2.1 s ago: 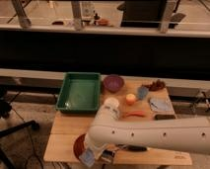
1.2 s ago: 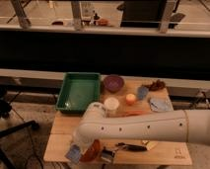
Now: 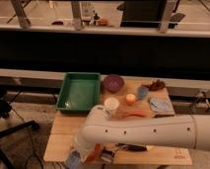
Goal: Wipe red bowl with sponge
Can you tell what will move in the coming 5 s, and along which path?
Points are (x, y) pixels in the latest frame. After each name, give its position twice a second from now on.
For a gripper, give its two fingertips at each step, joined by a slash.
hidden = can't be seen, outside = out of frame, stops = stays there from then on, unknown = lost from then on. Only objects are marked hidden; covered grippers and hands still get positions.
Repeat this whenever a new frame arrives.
blue sponge: (74, 159) (79, 160) (82, 157) (85, 154) (83, 151) (80, 149) (76, 149) (74, 150) (72, 152) (72, 156) (75, 159)
robot's right gripper: (75, 154)/(73, 153) (80, 154)/(79, 153) (84, 151)/(83, 150) (87, 147)/(85, 146) (85, 145)/(84, 144) (81, 143)/(80, 142) (77, 143)/(76, 142) (73, 144)/(72, 143) (72, 146)/(71, 145) (73, 150)/(72, 149) (77, 154)/(75, 153)

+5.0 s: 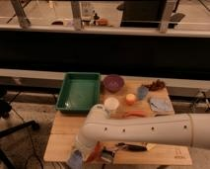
blue sponge: (75, 159) (79, 157) (82, 154) (80, 152) (77, 150) (73, 152) (73, 156) (78, 159) (81, 158) (82, 154) (82, 150)
robot's right gripper: (77, 154)/(75, 153) (82, 153)/(81, 152) (84, 149)/(83, 148) (82, 145)/(81, 144) (78, 144)/(77, 143) (74, 146)/(73, 145) (74, 150)/(72, 149) (80, 154)/(78, 153) (83, 153)/(82, 152) (84, 148)/(83, 147) (84, 145)/(82, 144)

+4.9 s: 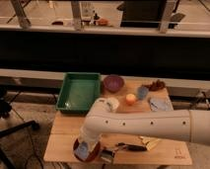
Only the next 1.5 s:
robot's right gripper: (84, 145)/(82, 144) (86, 145)/(81, 142) (90, 149)/(71, 137) (93, 149)/(70, 135)

